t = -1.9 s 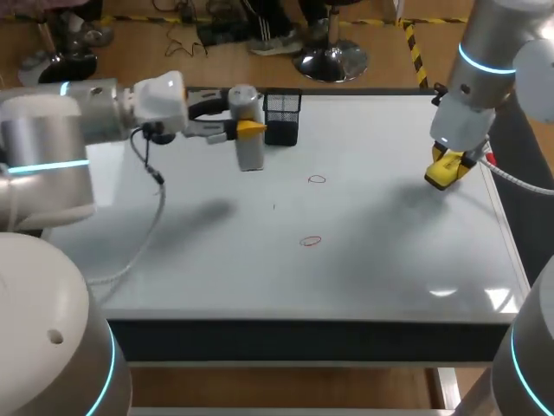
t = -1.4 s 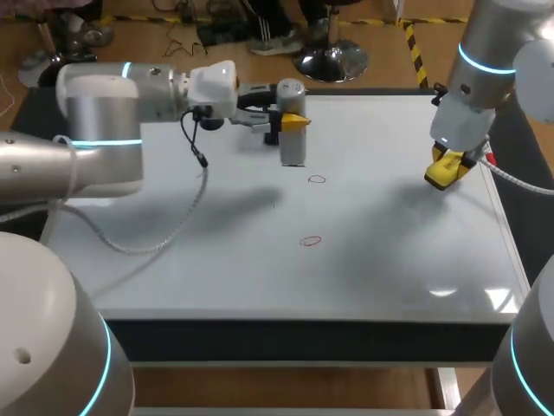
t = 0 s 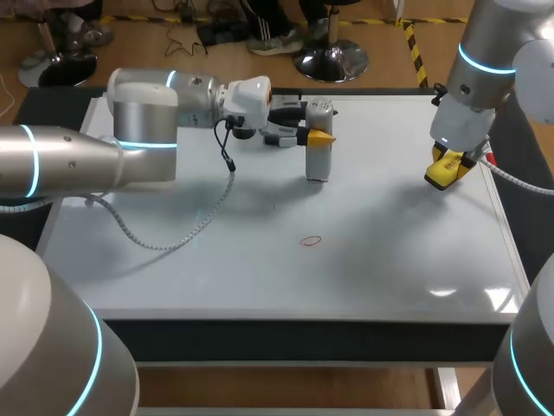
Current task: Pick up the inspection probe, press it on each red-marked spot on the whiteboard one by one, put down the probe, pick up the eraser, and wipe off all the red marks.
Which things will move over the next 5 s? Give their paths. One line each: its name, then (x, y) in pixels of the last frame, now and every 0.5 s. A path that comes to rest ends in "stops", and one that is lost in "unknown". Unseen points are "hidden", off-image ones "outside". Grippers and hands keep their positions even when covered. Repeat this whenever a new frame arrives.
silver inspection probe: (319, 140) (319, 145) (319, 146) (319, 144) (321, 108) (324, 56) (330, 33) (332, 30) stops
yellow whiteboard eraser: (448, 168) (448, 168) (448, 168) (448, 168) (448, 168) (448, 168) (448, 168) (448, 168) (448, 168) (436, 168) (395, 173)
robot's left gripper: (329, 122) (329, 128) (330, 129) (330, 126) (332, 90) (336, 36) (342, 11) (344, 9) stops
robot's right gripper: (450, 167) (450, 167) (450, 167) (450, 167) (450, 167) (450, 167) (450, 167) (450, 167) (450, 167) (447, 167) (399, 171)

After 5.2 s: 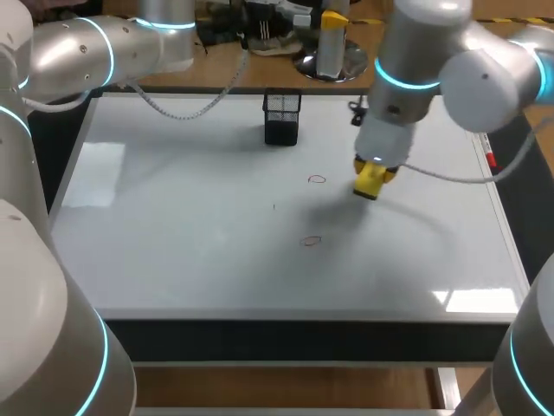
yellow whiteboard eraser: (372, 177) (327, 182) (307, 182) (303, 181) (311, 180) (329, 178) (358, 170) (390, 157) (414, 161) stops
robot's right gripper: (374, 174) (328, 180) (307, 179) (305, 179) (311, 178) (331, 176) (351, 170) (391, 155) (417, 159) stops

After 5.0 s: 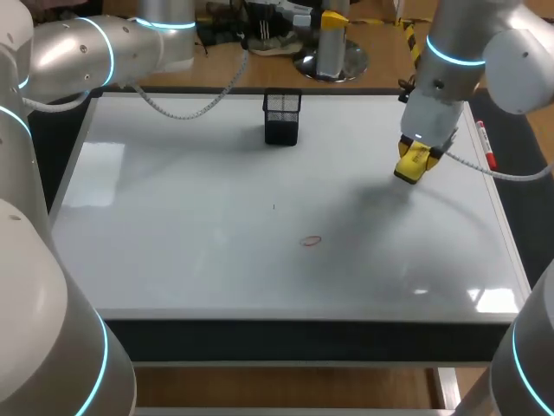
silver inspection probe: (332, 29) (338, 40) (344, 78) (344, 122) (332, 162) (328, 188) (323, 206) (318, 210) (315, 210) (314, 210) (312, 202)
robot's left gripper: (345, 8) (352, 16) (358, 59) (359, 106) (348, 147) (343, 174) (338, 194) (332, 197) stops

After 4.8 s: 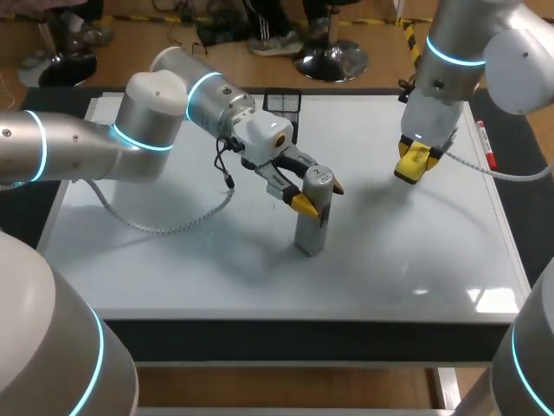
silver inspection probe: (314, 210) (308, 191) (280, 164) (249, 143) (220, 126) (206, 113) (203, 109) stops
yellow whiteboard eraser: (415, 161) (415, 161) (415, 161) (415, 161) (415, 161) (415, 161) (415, 161) (415, 161) (381, 187) (347, 212) (319, 229)
robot's left gripper: (327, 198) (323, 182) (291, 150) (258, 130) (229, 110) (212, 96) (209, 92) stops
robot's right gripper: (418, 160) (418, 160) (418, 160) (418, 160) (418, 160) (418, 160) (418, 160) (418, 160) (392, 174) (350, 208) (315, 229)

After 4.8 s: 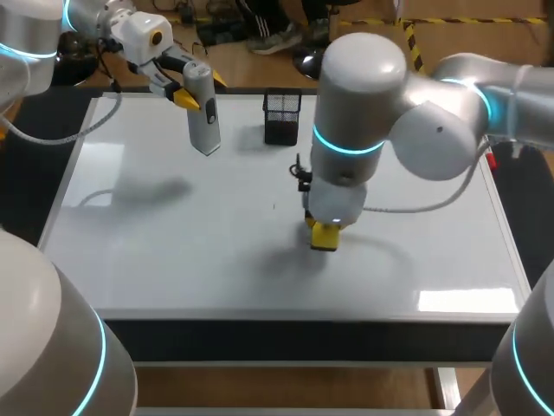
yellow whiteboard eraser: (326, 227) (308, 233) (305, 235) (321, 232) (333, 225) (343, 205) (351, 182) (351, 176) (349, 161) (343, 140) (341, 131)
robot's right gripper: (327, 224) (302, 233) (300, 236) (320, 232) (340, 227) (341, 203) (352, 179) (351, 179) (351, 157) (345, 138) (340, 130)

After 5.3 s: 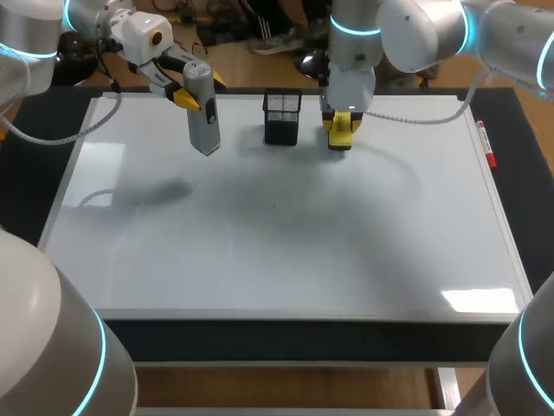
robot's right gripper: (342, 128) (347, 130) (349, 133) (350, 135) (352, 133) (361, 123) (378, 112) (400, 97) (408, 84) (412, 85) (412, 85)

